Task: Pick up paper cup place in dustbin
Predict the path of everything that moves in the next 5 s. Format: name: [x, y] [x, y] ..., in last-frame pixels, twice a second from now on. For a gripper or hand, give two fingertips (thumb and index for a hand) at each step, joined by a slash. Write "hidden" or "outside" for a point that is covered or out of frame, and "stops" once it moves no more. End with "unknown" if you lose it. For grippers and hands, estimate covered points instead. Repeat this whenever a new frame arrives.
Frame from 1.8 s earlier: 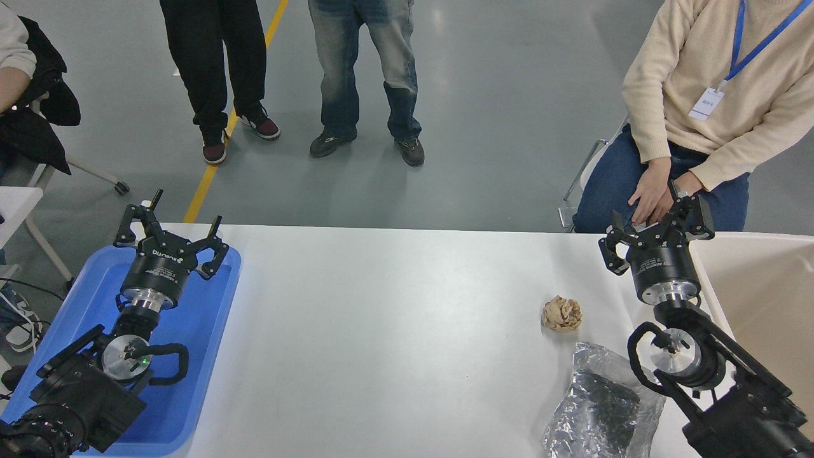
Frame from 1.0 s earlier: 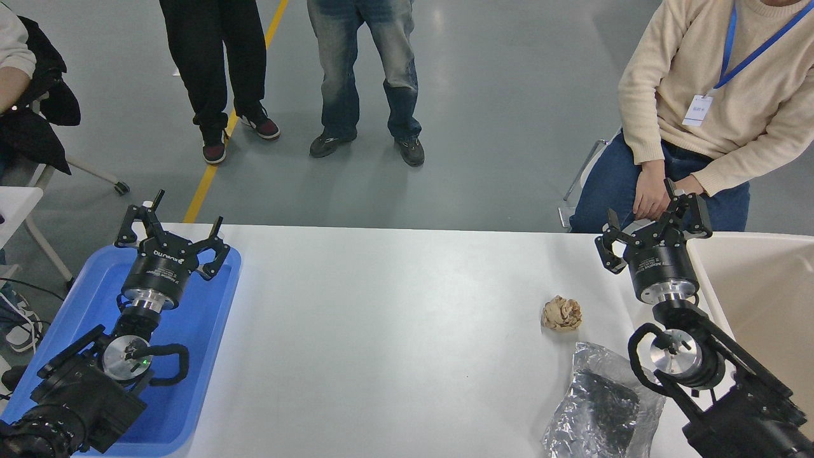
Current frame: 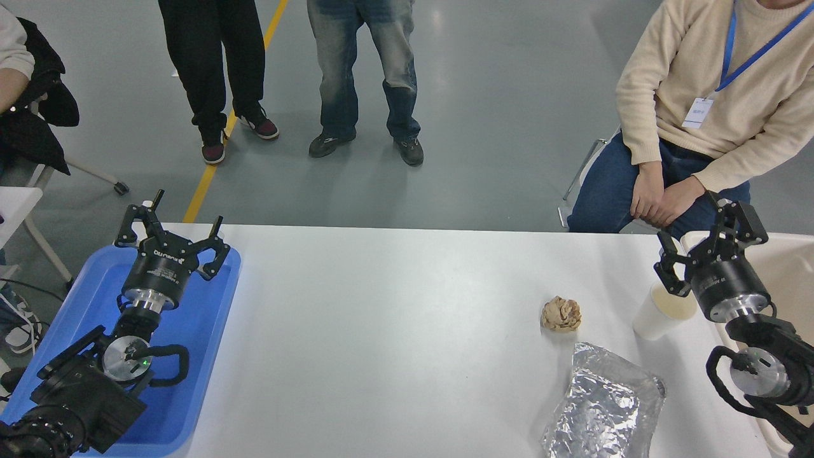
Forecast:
left hand: [663, 200]/[651, 220] [663, 198]/[651, 221] [662, 198]/[650, 221] [661, 198]/[651, 221] [661, 198]/[653, 221] [661, 198]/[653, 221] [663, 198]/[653, 221] [664, 195]/[653, 216] [630, 177]/[616, 194] [600, 175]/[582, 188] [596, 184]/[576, 189]
right hand: [664, 195]/[645, 218] [665, 195]/[646, 219] [664, 195]/[645, 218] [664, 195]/[645, 218] [664, 195]/[645, 218] [664, 195]/[645, 218] [665, 194]/[646, 218] [664, 193]/[651, 213] [705, 200]/[699, 220] [735, 214]/[730, 230] [735, 219]/[730, 233]
robot's right gripper: [702, 196]/[655, 231] [643, 196]/[643, 241] [621, 220]/[657, 253] [659, 231]/[724, 243] [703, 192]/[784, 188] [708, 212]/[788, 210] [682, 243]/[746, 241] [666, 278]/[721, 278] [666, 285]/[720, 288] [675, 295]/[728, 301] [692, 307]/[692, 307]

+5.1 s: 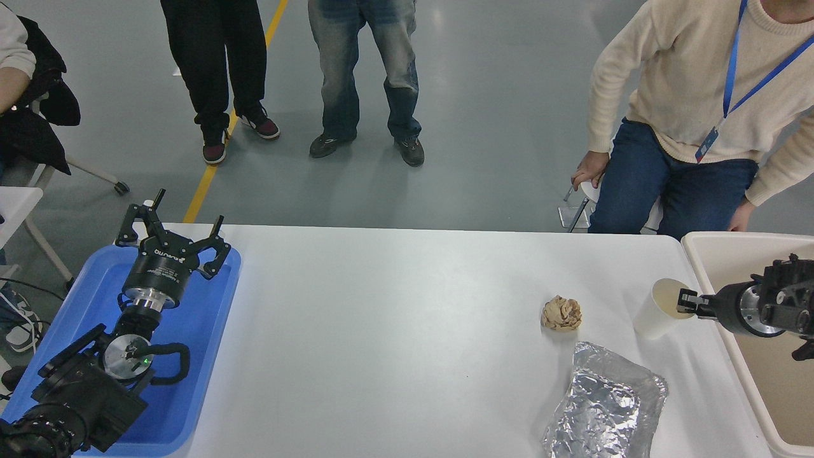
white paper cup: [664, 309] [666, 311] [669, 309] [699, 240] [749, 183] [803, 208] hidden hidden hidden hidden hidden
left hand: [596, 186]/[576, 188] [600, 177]/[580, 184] [642, 176]/[607, 181] [650, 178]/[614, 182] [659, 177]/[640, 187] [658, 193]/[645, 212] [673, 192]/[660, 209] stops
right hand: [734, 219]/[730, 233] [735, 215]/[730, 231] [710, 194]/[722, 221] [710, 185]/[726, 213] outside [686, 198]/[683, 223] [663, 197]/[658, 211] [660, 198]/[650, 223] [660, 196]/[651, 214] stops
robot's right gripper: [693, 310]/[693, 310] [689, 318]/[689, 318] [696, 315]/[696, 315] [718, 252]/[718, 252] [784, 183]/[784, 183] outside outside outside outside outside outside

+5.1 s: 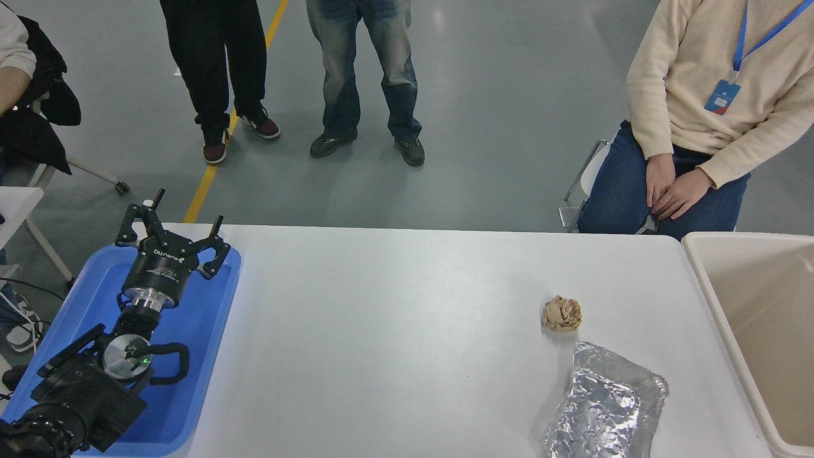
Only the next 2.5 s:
robot's right gripper: outside outside [808, 267]/outside [746, 250]/[807, 275] [674, 245]/[741, 253] [655, 219]/[731, 209]

